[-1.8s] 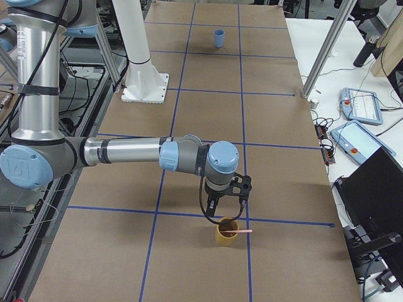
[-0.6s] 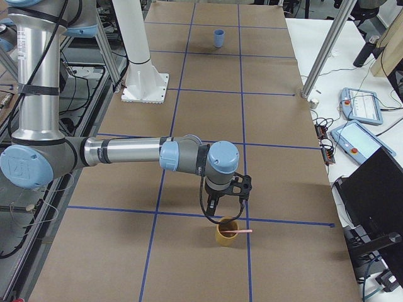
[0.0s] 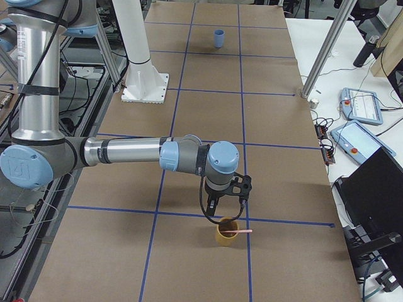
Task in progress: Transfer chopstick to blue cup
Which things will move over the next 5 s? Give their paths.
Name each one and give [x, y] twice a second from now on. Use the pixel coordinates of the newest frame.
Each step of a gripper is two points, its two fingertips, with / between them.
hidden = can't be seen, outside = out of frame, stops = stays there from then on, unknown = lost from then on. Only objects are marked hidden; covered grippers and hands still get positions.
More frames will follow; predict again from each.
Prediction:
blue cup: [219, 38] [219, 38] [219, 38] [219, 38] [219, 38] [219, 38] [219, 38] [221, 37] [227, 41] [233, 55] [240, 69]
robot's left gripper: outside/[231, 1] outside/[233, 2] [235, 8]/[234, 13] [229, 16]/[228, 21] [223, 25]/[223, 29] [220, 30]/[220, 34] [220, 33]/[220, 36] [219, 35]/[219, 35] [229, 32]/[229, 32] [231, 49]/[231, 49] [238, 64]/[238, 65]
robot's right gripper: [216, 189]/[211, 211] [216, 189]/[211, 211] [216, 188]/[212, 210] [216, 188]/[211, 210] [216, 188]/[211, 211] [216, 189]/[211, 211] [216, 189]/[211, 211] [216, 189]/[211, 211] [218, 183]/[214, 206] [218, 183]/[214, 205] [219, 180]/[215, 202]

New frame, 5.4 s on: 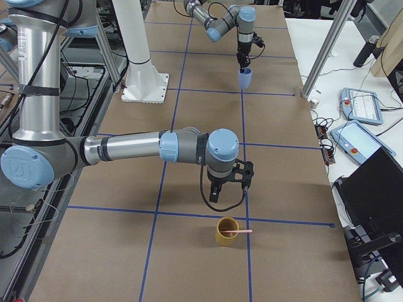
robot's left gripper: [242, 73]/[242, 74] [240, 78]/[241, 78] [238, 79]/[238, 79] [234, 66]/[238, 72] [234, 47]/[238, 52] [233, 43]/[237, 48] stops
robot's right gripper: [219, 175]/[215, 197] [220, 176]/[217, 198] [220, 176]/[217, 198] [220, 175]/[218, 197] [216, 192]/[222, 214] [225, 215]/[239, 237] [231, 213]/[234, 239] [241, 214]/[239, 239] [249, 218]/[245, 243] [248, 219]/[244, 242] [248, 224]/[245, 237]

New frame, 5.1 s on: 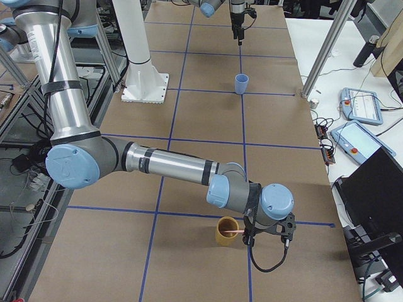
pink chopstick: [236, 232] [236, 232] [236, 232] [236, 231] [237, 231] [239, 231] [245, 228] [253, 221] [258, 201] [259, 156] [260, 112]
robot's left gripper: [235, 41]/[239, 47] [235, 41]/[239, 47] [235, 41]/[239, 46] [235, 41]/[239, 46] [235, 41]/[239, 46] [235, 41]/[239, 46] [235, 41]/[239, 46] [235, 41]/[239, 47] [236, 40]/[240, 46] [243, 31]/[246, 37] [250, 17]/[249, 24]
robot's right gripper: [248, 224]/[246, 236] [249, 224]/[246, 236] [250, 223]/[248, 235] [249, 224]/[247, 236] [249, 228]/[248, 232] [251, 229]/[251, 232] [257, 227]/[257, 230] [265, 222]/[265, 225] [280, 199]/[280, 202] [294, 148]/[294, 151] [284, 92]/[284, 94]

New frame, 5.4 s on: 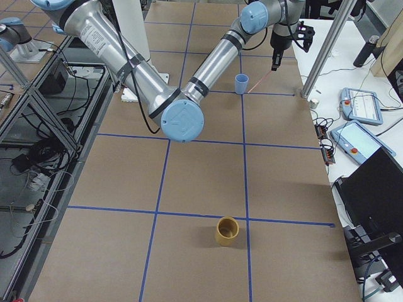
pink chopstick: [261, 81] [256, 77] [251, 73] [247, 70] [247, 74] [247, 79] stops
robot's left gripper: [250, 13]/[250, 20] [250, 14]/[250, 20] [250, 15]/[250, 21] [250, 15]/[250, 21] [250, 15]/[250, 22] [251, 14]/[251, 20] [249, 6]/[248, 13] [243, 4]/[242, 10] outside/[238, 4] outside/[236, 3] outside/[234, 1]
robot's right gripper: [274, 70]/[274, 72] [261, 57]/[261, 58] [258, 52]/[258, 53] [256, 60]/[255, 61] [254, 58]/[254, 63] [256, 56]/[254, 68] [259, 93]/[259, 108] [241, 158]/[242, 179] [227, 194]/[227, 217] [226, 210]/[226, 233] [226, 210]/[226, 234]

